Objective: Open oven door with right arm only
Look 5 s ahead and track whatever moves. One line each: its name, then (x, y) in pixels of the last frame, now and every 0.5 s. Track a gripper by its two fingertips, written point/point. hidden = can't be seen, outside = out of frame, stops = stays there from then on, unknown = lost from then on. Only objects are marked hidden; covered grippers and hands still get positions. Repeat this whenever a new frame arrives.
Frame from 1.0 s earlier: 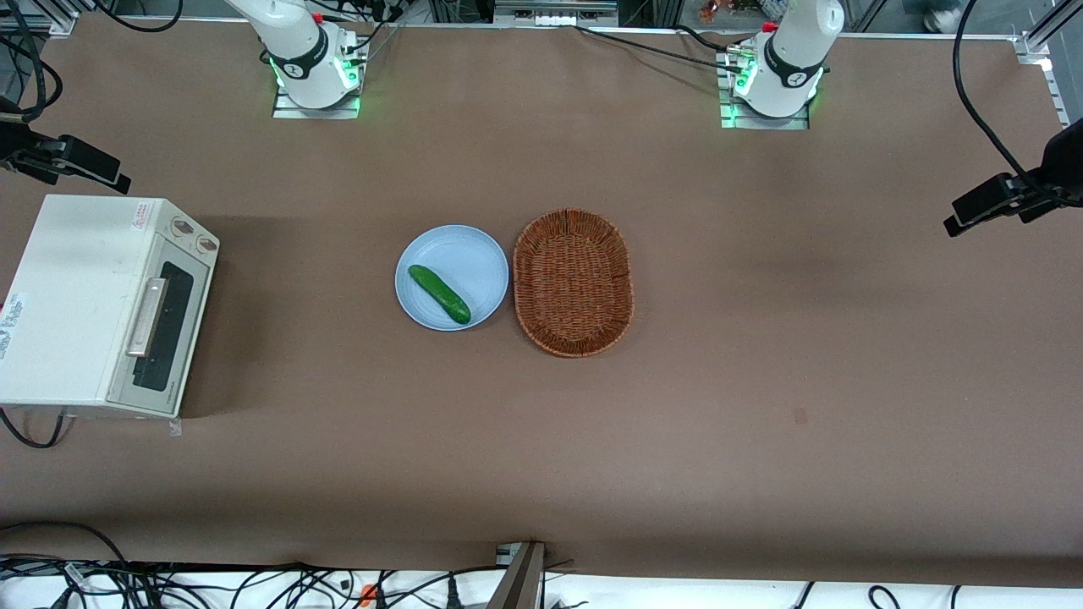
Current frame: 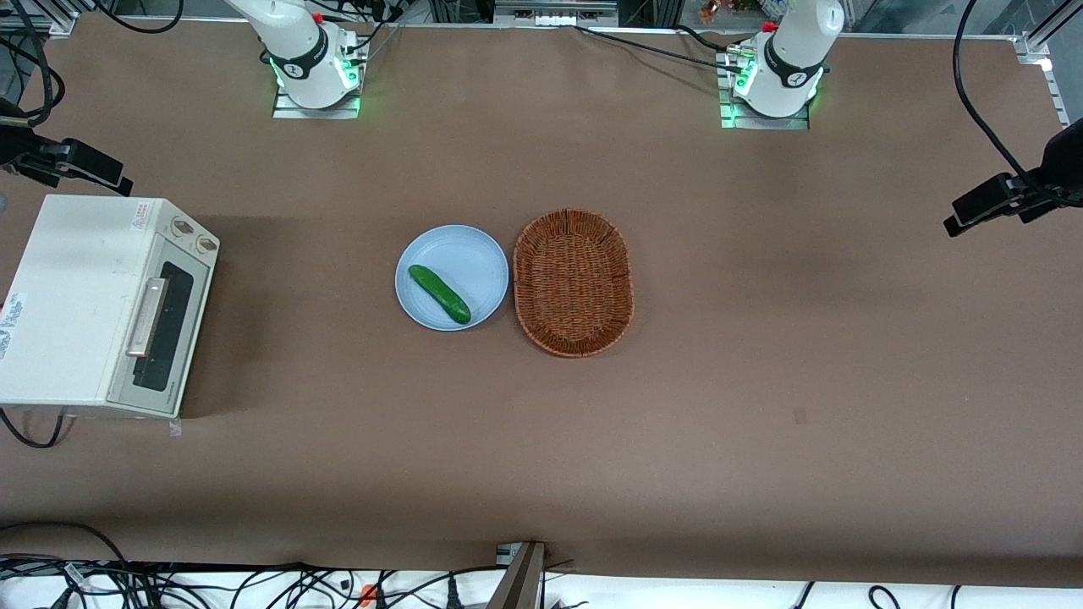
gripper: (62, 183)/(127, 191) (69, 182)/(135, 190) (78, 180)/(144, 187) (85, 182)/(150, 188) (180, 214)/(211, 216) (190, 253)/(194, 253) (168, 275)/(169, 275) (140, 295)/(140, 295) (146, 305)/(146, 305) stops

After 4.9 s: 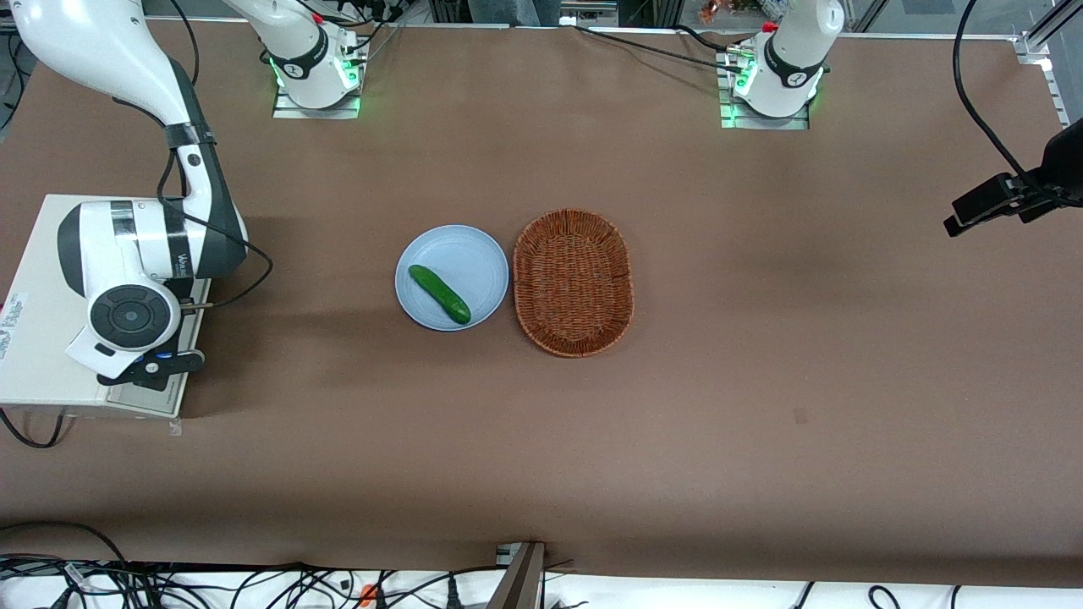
toaster oven door: (164, 328) (173, 327) (187, 328) (217, 334) (230, 339) stops
gripper: (148, 311)/(148, 311) (167, 313)/(168, 313) (213, 321)/(214, 321) (260, 333)/(260, 333) (276, 335)/(277, 335) (286, 337)/(286, 337) (299, 338)/(300, 338) (245, 336)/(277, 336) (170, 292)/(229, 294) (94, 232)/(160, 238) (57, 176)/(122, 184)

